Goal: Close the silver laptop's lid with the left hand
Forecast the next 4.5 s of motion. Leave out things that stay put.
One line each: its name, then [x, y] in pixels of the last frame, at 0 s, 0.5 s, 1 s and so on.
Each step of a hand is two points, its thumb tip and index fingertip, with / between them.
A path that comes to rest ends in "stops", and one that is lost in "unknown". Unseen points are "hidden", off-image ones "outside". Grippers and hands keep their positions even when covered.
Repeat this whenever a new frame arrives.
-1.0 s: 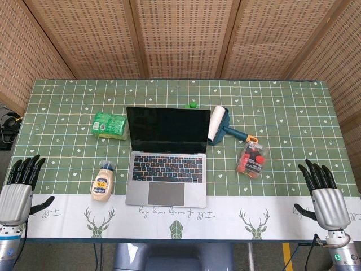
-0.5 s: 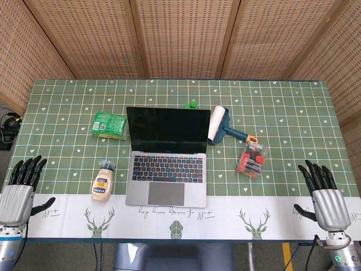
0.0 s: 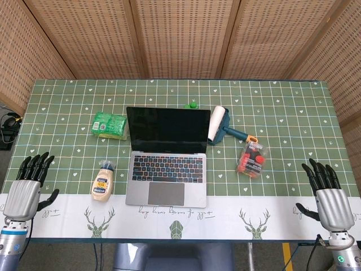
silver laptop: [168, 157] [168, 157] [168, 157] [168, 157] [168, 157] [168, 160] [168, 168] [170, 178] [170, 181] [170, 181]
left robot hand: [58, 190]/[54, 156] [86, 148]/[99, 124] [133, 124]/[151, 103] [150, 115]/[167, 98] [155, 115]/[171, 105] [157, 118]/[169, 113] [163, 129]/[171, 127] [164, 153]/[173, 152] [158, 178]/[169, 176] [154, 195]/[165, 192]
right robot hand: [296, 204]/[302, 164] [302, 200]/[311, 160] [308, 196]/[319, 156] [310, 195]/[323, 155] [311, 195]/[323, 155] [310, 196]/[323, 156] [309, 197]/[322, 157] [307, 199]/[319, 159] [305, 202]/[315, 161] [303, 203]/[313, 163]

